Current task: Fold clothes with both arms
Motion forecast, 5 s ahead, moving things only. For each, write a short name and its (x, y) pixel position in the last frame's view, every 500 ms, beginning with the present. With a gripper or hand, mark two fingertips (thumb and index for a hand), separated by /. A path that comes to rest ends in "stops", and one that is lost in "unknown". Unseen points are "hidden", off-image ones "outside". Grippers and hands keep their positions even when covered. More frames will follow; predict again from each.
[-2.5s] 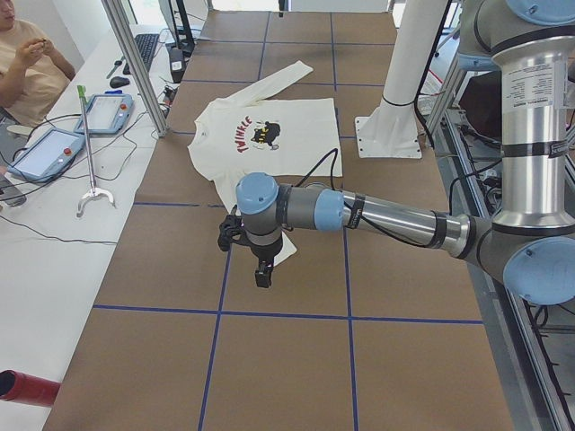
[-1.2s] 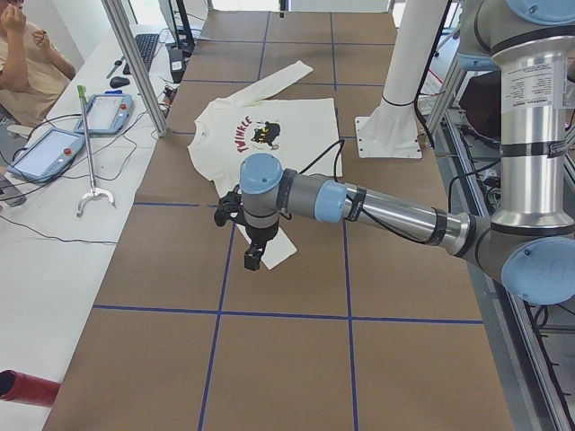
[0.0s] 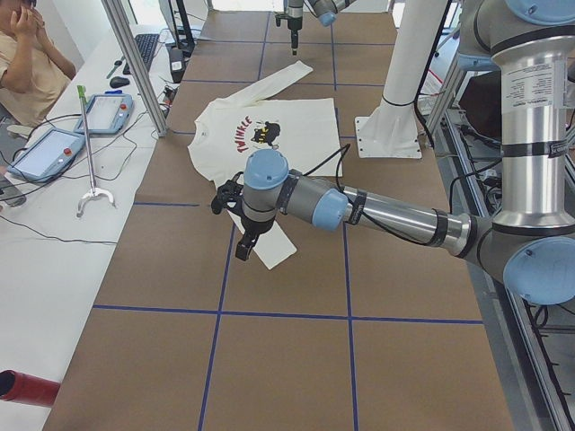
hand on the left: (16, 13)/(24, 7) (17, 14)/(26, 8) (18, 15)/(27, 9) (14, 13)/(23, 9) (11, 12)/(20, 8) (12, 12)/(23, 9) (14, 12)/(27, 9) (16, 13)/(28, 9) (18, 14)/(26, 8) (20, 15)/(25, 6) (31, 20)/(39, 13)
robot's left gripper: (245, 256)/(261, 230) (241, 256)/(257, 230) (241, 256)/(257, 230) (241, 257)/(257, 231) (241, 256)/(258, 231) (241, 255)/(257, 230) (239, 253)/(256, 227) (237, 250)/(255, 225) (248, 245)/(262, 219) (258, 254)/(265, 231) (268, 276)/(272, 253)
robot's right gripper: (295, 56)/(294, 49) (296, 60)/(296, 54) (297, 63)/(298, 57) (299, 64)/(299, 60) (300, 63)/(300, 63) (285, 67)/(285, 67) (266, 83)/(267, 83) (261, 139)/(262, 139) (259, 160)/(265, 155) (248, 124)/(259, 121) (253, 73)/(262, 72)

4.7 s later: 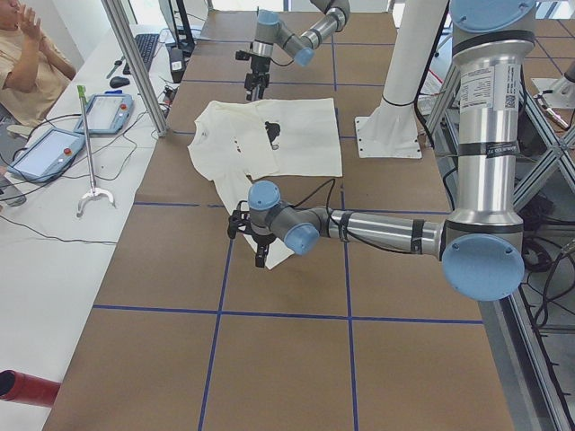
cream long-sleeved shirt: (261, 151) (261, 151) (261, 151) (261, 151) (261, 150) (261, 150) (262, 147) (262, 143) (263, 139) stops
hand on the left: (21, 15)/(24, 5) (36, 23)/(46, 17) (28, 21)/(36, 15) (18, 18)/(23, 12) (29, 24)/(37, 18) (40, 29)/(52, 25) (31, 25)/(43, 21) (17, 18)/(27, 14) (12, 16)/(21, 11) (17, 16)/(24, 10) (25, 17)/(30, 8)
hand on the right: (33, 25)/(31, 15) (36, 24)/(31, 16) (34, 25)/(29, 17) (31, 27)/(28, 19) (40, 29)/(42, 21) (49, 31)/(56, 24) (49, 31)/(56, 26) (47, 31)/(52, 27) (46, 31)/(50, 28) (44, 29)/(48, 24) (42, 25)/(44, 16)
robot's left gripper: (262, 263)/(267, 240) (268, 276)/(273, 254) (268, 274)/(272, 252) (266, 273)/(271, 252) (268, 273)/(272, 255) (270, 260)/(271, 257) (270, 217)/(270, 216) (263, 138)/(263, 137) (269, 100)/(269, 99) (274, 94)/(274, 91) (265, 101)/(265, 85)
robot's right gripper: (249, 103)/(260, 101) (253, 68)/(262, 67) (255, 64)/(264, 64) (256, 64)/(265, 64) (256, 64)/(265, 64) (256, 64)/(264, 63) (258, 56)/(266, 57) (260, 42)/(267, 42) (262, 35)/(268, 34) (265, 35)/(270, 34) (272, 52)/(277, 50)

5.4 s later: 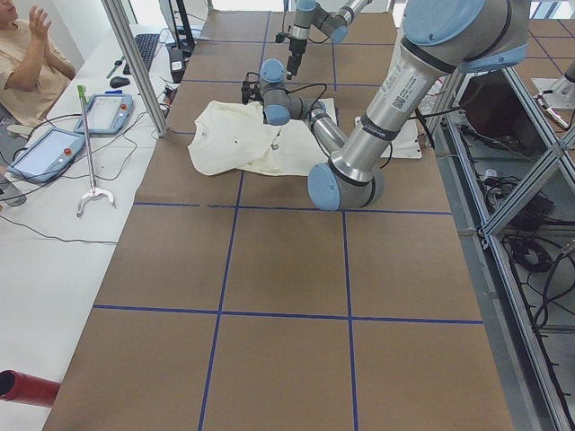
hand on the left: (31, 17)/(35, 6) (31, 21)/(38, 9) (31, 23)/(38, 9) (30, 19)/(35, 5) (27, 18)/(32, 4) (29, 19)/(34, 6) (40, 25)/(46, 15) (51, 31)/(58, 23) (50, 32)/(57, 27) (47, 33)/(55, 30) (38, 30)/(46, 28)
hand on the right: (40, 22)/(41, 11) (41, 22)/(43, 10) (42, 22)/(43, 9) (40, 20)/(41, 7) (38, 19)/(38, 5) (39, 20)/(40, 7) (47, 24)/(49, 13) (54, 27)/(58, 20) (54, 29)/(59, 22) stops
robot's left gripper: (266, 121)/(267, 104) (269, 135)/(271, 118) (270, 138)/(271, 120) (270, 139)/(271, 121) (271, 140)/(272, 121) (271, 140)/(271, 121) (290, 148)/(285, 130) (321, 166)/(313, 151) (336, 177)/(328, 165) (340, 180)/(332, 170) (341, 178)/(336, 171)
robot's right gripper: (288, 79)/(293, 75) (313, 100)/(318, 94) (323, 106)/(327, 100) (326, 104)/(329, 97) (328, 102)/(331, 97) (331, 101)/(331, 101) stops

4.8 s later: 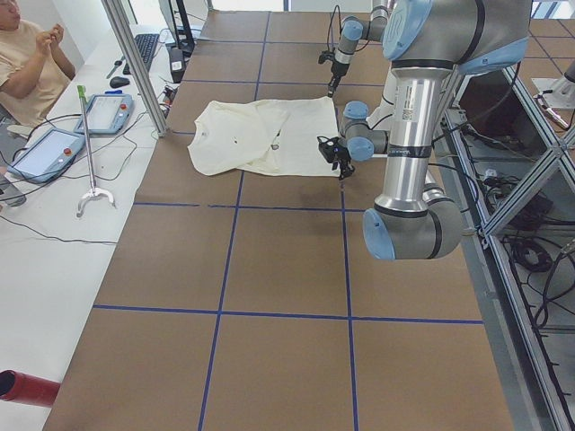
cream long-sleeved shirt: (264, 137) (265, 137) (265, 137) (260, 137) (256, 138) (250, 139) (244, 140) (239, 141) (239, 141) (239, 141) (243, 138)
hand on the left: (45, 33)/(53, 32) (27, 24)/(34, 22) (11, 16)/(17, 14) (14, 18)/(21, 15) (18, 19)/(25, 17) (19, 19)/(26, 18) (18, 19)/(25, 17) (19, 19)/(25, 18) (26, 24)/(34, 24) (34, 29)/(42, 29) (34, 30)/(42, 30)
robot's left gripper: (340, 179)/(334, 170) (342, 178)/(339, 174) (344, 167)/(344, 167) (347, 144)/(347, 144) (298, 138)/(298, 138) (245, 151)/(245, 151) (218, 172)/(218, 172) (213, 170)/(213, 165) (221, 163)/(220, 150) (227, 164)/(226, 151) (228, 164)/(227, 151)
robot's right gripper: (329, 97)/(329, 97) (329, 97)/(329, 97) (330, 95)/(330, 95) (336, 82)/(336, 82) (298, 80)/(298, 79) (256, 83)/(256, 83) (236, 92)/(236, 92) (232, 94)/(235, 92) (256, 91)/(265, 86) (270, 101)/(281, 96) (273, 104)/(282, 101)

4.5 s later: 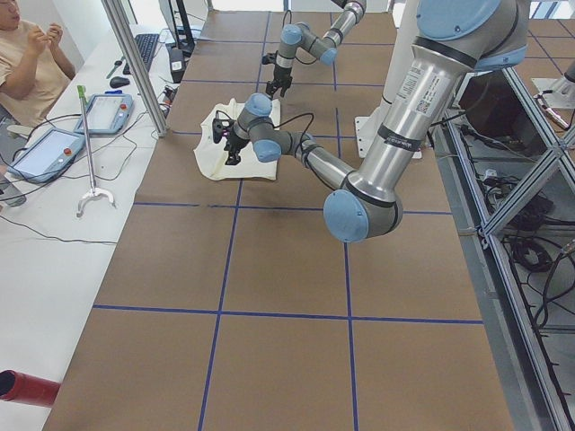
cream long-sleeved shirt: (239, 141) (243, 138) (248, 136) (252, 133) (283, 124) (313, 115) (313, 115) (313, 115) (312, 115) (297, 121) (283, 126)
robot's left gripper: (227, 164)/(226, 151) (228, 164)/(227, 151) (227, 165)/(227, 152) (228, 164)/(227, 151) (247, 150)/(245, 136) (283, 141)/(276, 121) (305, 151)/(297, 134) (307, 154)/(300, 142) (305, 153)/(302, 148) (293, 151)/(293, 150) (250, 142)/(250, 142)
robot's right gripper: (270, 101)/(281, 97) (273, 104)/(282, 101) (278, 101)/(279, 101) (299, 91)/(299, 91) (351, 84)/(351, 83) (357, 82)/(360, 79) (309, 74)/(320, 71) (296, 72)/(308, 69) (295, 74)/(307, 71) stops

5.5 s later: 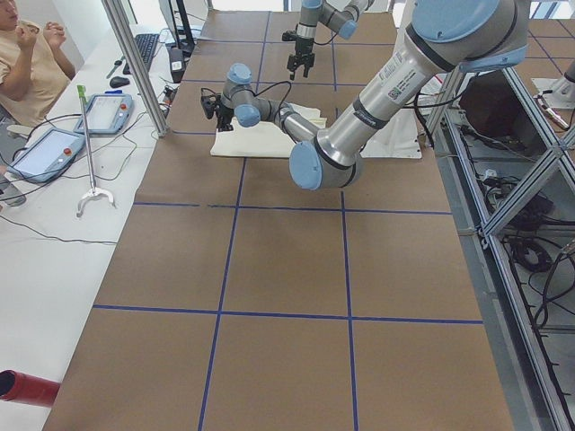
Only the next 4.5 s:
hand on the left: (22, 27)/(31, 24) (22, 27)/(32, 26) (22, 27)/(33, 28) (22, 28)/(34, 29) (24, 30)/(36, 32) (26, 33)/(38, 35) stops
hand on the right: (45, 29)/(49, 23) (44, 31)/(46, 26) (42, 33)/(43, 28) (41, 34)/(41, 30) (42, 35)/(41, 31) stops
robot's left gripper: (221, 131)/(220, 129) (248, 130)/(244, 117) (254, 133)/(250, 119) stops
robot's right gripper: (292, 80)/(304, 78) (298, 102)/(307, 96) (311, 116)/(312, 104) (315, 121)/(312, 107) (315, 120)/(311, 105) (317, 100)/(312, 86) (318, 109)/(320, 95) (313, 115)/(323, 107) (314, 118)/(323, 111) (317, 117)/(320, 115)

